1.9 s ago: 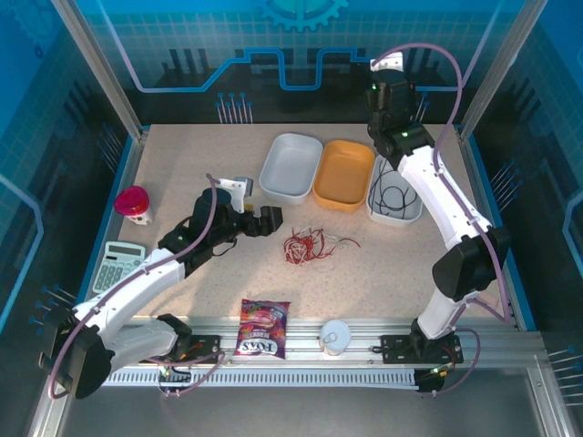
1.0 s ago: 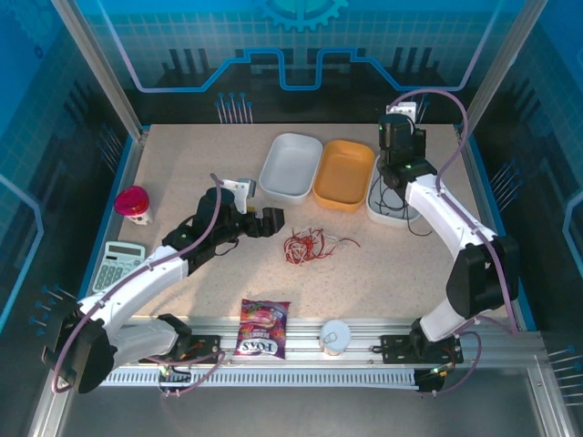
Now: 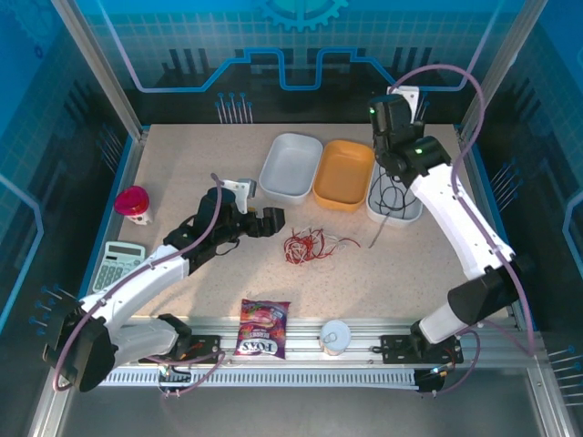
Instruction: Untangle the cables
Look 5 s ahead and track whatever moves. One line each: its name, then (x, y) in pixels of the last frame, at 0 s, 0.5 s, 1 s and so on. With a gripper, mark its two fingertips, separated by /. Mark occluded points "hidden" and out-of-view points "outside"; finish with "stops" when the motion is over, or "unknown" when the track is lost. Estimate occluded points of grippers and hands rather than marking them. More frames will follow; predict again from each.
robot's right gripper: (403, 125)/(403, 125) (415, 95)/(415, 95) (406, 108)/(406, 108) (397, 152)/(398, 152) (401, 184)/(401, 184) (394, 186)/(404, 189) (403, 178)/(413, 182) (402, 197)/(404, 197) (392, 201)/(398, 204) (397, 187)/(413, 193) (396, 164)/(427, 175)

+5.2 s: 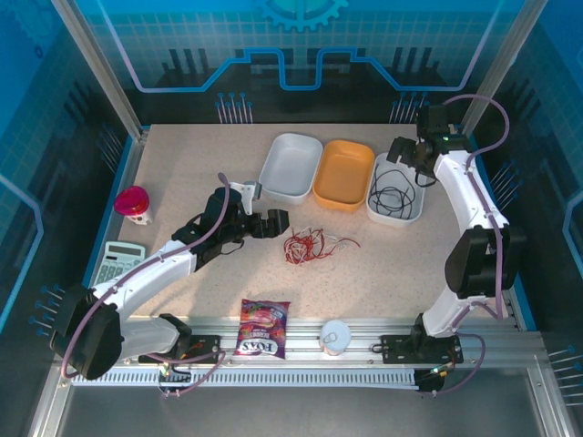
robot's left gripper: (261, 215)/(287, 217) (261, 215)/(287, 217) (261, 216)/(287, 217) (261, 217)/(287, 218) (262, 216)/(288, 217) (263, 216)/(289, 218) (264, 217)/(289, 219) (264, 217)/(290, 218) (265, 221)/(291, 220) (285, 227)/(311, 231) (296, 232)/(314, 237)
robot's right gripper: (397, 157)/(429, 169) (396, 179)/(421, 188) (376, 243)/(394, 250) (373, 245)/(376, 246) (389, 211)/(390, 211) (402, 188)/(402, 188) (391, 199)/(396, 200) (394, 190)/(411, 196) (358, 212)/(375, 215) (344, 239)/(366, 250) (337, 238)/(358, 250)

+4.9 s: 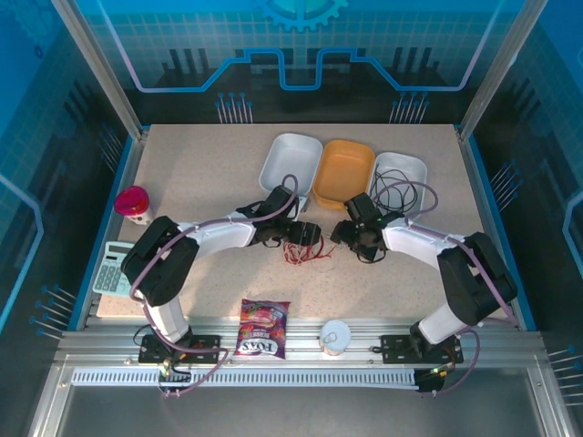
red cable: (308, 247) (303, 248) (301, 249) (301, 249) (300, 250) (295, 248) (280, 243) (266, 239) (259, 237) stops
white cable: (309, 243) (308, 244) (307, 244) (307, 244) (307, 245) (306, 245) (310, 245) (314, 245) (315, 240) (315, 231) (316, 225)
robot's left gripper: (296, 231)/(316, 236) (291, 234)/(298, 236) (274, 219)/(280, 219) (287, 232)/(300, 236) (284, 244)/(293, 245) (282, 243)/(283, 243) (253, 232)/(253, 232) (243, 232)/(244, 232) (242, 231)/(244, 231) (237, 228)/(249, 228) (264, 215)/(282, 215)
robot's right gripper: (338, 239)/(359, 250) (341, 240)/(356, 248) (346, 248)/(362, 254) (330, 226)/(346, 228) (321, 237)/(334, 237) (336, 240)/(338, 240) (368, 219)/(370, 220) (375, 227)/(379, 228) (350, 245)/(364, 247) (355, 236)/(355, 236) (358, 210)/(359, 210)

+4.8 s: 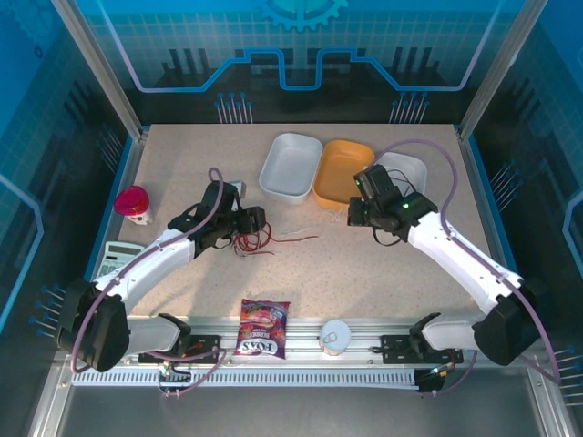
white cable: (315, 226) (317, 224) (319, 223) (323, 221) (333, 216) (336, 216) (344, 216) (363, 218) (361, 212) (339, 204) (332, 198)
robot's left gripper: (243, 219)/(261, 217) (299, 221)/(311, 227) (313, 218)/(323, 226) (329, 218)/(329, 218) (306, 212)/(306, 212) (294, 214)/(294, 214) (286, 211)/(286, 211) (262, 206)/(262, 206) (264, 203)/(264, 203) (266, 203)/(266, 203) (270, 208)/(270, 208)
robot's right gripper: (358, 210)/(359, 210) (358, 210)/(358, 210) (356, 211)/(357, 211) (359, 214)/(359, 214) (403, 225)/(404, 225) (417, 229)/(418, 229) (427, 230)/(428, 230) (452, 226)/(452, 226) (423, 213)/(424, 213) (385, 167)/(386, 167) (366, 136)/(367, 136)

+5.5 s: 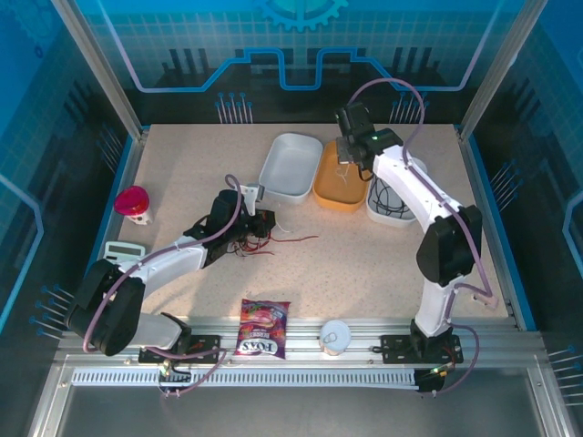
white cable: (324, 193) (323, 196) (323, 197) (322, 198) (323, 197) (325, 196) (337, 191) (349, 186) (346, 179) (341, 171) (343, 174)
robot's left gripper: (274, 216)/(275, 216) (276, 217)/(277, 217) (283, 213)/(283, 213) (285, 215)/(285, 215) (284, 214)/(288, 216) (266, 208)/(288, 220) (231, 202)/(261, 203) (225, 204)/(255, 202) (222, 208)/(252, 206) (220, 210)/(250, 208) (220, 214)/(251, 211)
robot's right gripper: (355, 149)/(355, 149) (337, 175)/(349, 174) (314, 182)/(329, 183) (285, 204)/(298, 204) (285, 208)/(286, 208) (309, 193)/(310, 193) (345, 182)/(345, 182) (364, 165)/(364, 165) (357, 138)/(358, 138) (355, 123)/(355, 123) (354, 133)/(354, 133)

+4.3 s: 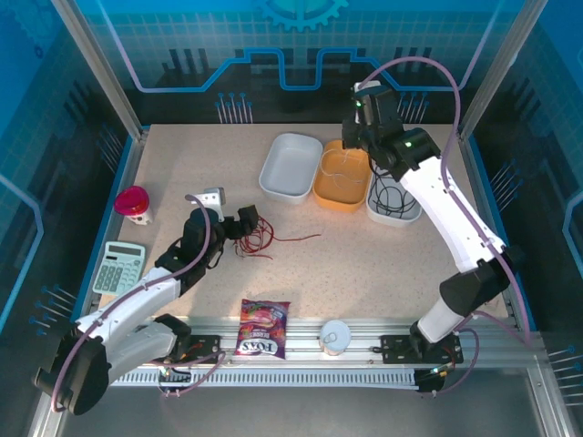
white cable: (340, 169) (342, 172) (344, 175) (344, 178) (344, 180) stops
robot's left gripper: (220, 209)/(251, 207) (221, 212)/(251, 209) (220, 214)/(251, 211) (222, 214)/(252, 212) (225, 217)/(255, 215) (226, 218)/(255, 216) (226, 220)/(256, 217) (213, 222)/(240, 211) (205, 231)/(227, 213) stops
robot's right gripper: (356, 124)/(357, 124) (353, 129)/(354, 129) (353, 130)/(353, 130) (347, 140)/(348, 140) (344, 164)/(346, 164) (342, 167)/(350, 167) (334, 158)/(355, 158) (304, 186)/(336, 181) (271, 215)/(291, 211) (258, 231)/(270, 228) (254, 230)/(262, 227)

